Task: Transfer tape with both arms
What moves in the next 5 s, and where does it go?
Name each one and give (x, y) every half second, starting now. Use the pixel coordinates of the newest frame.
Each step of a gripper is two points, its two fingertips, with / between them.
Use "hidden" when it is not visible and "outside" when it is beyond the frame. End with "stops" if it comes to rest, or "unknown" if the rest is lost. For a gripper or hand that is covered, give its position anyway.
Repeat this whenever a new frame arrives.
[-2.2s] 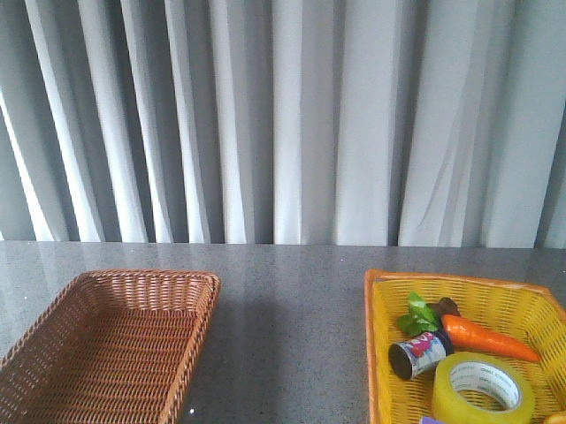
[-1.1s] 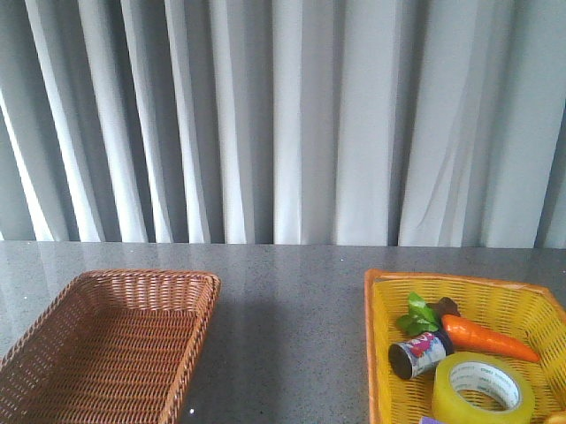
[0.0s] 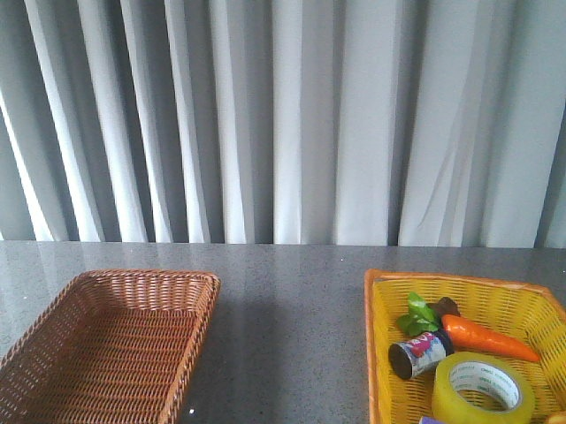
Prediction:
yellow tape roll: (483, 393) (483, 393) (483, 393) (483, 393) (483, 393) (483, 393) (483, 393) (484, 394) (485, 380) (439, 342) (331, 277)
robot's right gripper: outside outside outside outside (562, 285)/outside (499, 382)/(554, 379) (489, 390)/(540, 385) (483, 400)/(528, 395) (512, 402)/(529, 402) (508, 331)/(524, 331) (343, 267)/(356, 261)

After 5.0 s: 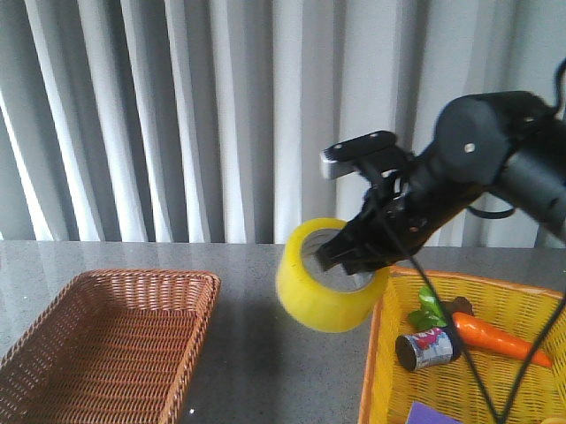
yellow tape roll: (333, 275) (288, 342) (283, 379) stops
robot's left gripper: outside outside outside outside outside outside outside outside (18, 194)/(67, 197) (223, 258)/(259, 266) (245, 327)/(280, 335)
robot's right gripper: (347, 265)/(361, 260) (306, 332)/(318, 325) (301, 371)/(313, 364) (291, 358)/(306, 349) (284, 337)/(312, 322) (387, 183)/(424, 175) (564, 159)/outside outside outside stops

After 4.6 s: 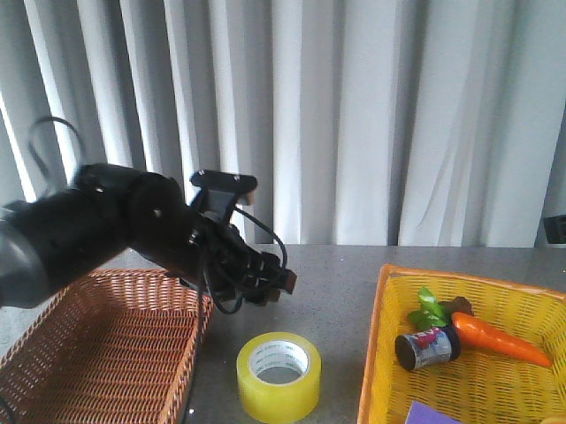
yellow tape roll: (279, 377) (279, 377) (279, 379) (279, 381) (279, 379) (265, 288) (152, 244) (137, 293) (132, 328) (125, 335) (126, 344)
robot's left gripper: (238, 285)/(274, 294) (245, 331)/(280, 338) (236, 366)/(271, 371) (241, 379)/(274, 383) (251, 378)/(265, 380) (251, 263)/(266, 264) (118, 242)/(134, 242) (101, 293)/(116, 294) (97, 330)/(112, 330) (96, 338)/(111, 338) (93, 339)/(115, 339)

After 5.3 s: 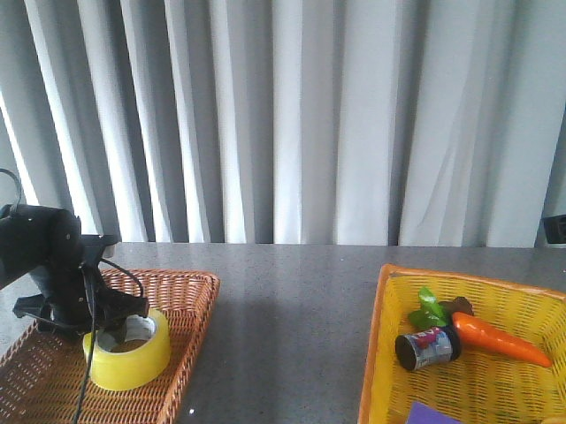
robot's left gripper: (86, 339)/(121, 339) (76, 219)/(113, 216) (1, 74)/(4, 74) outside outside outside outside outside outside stops

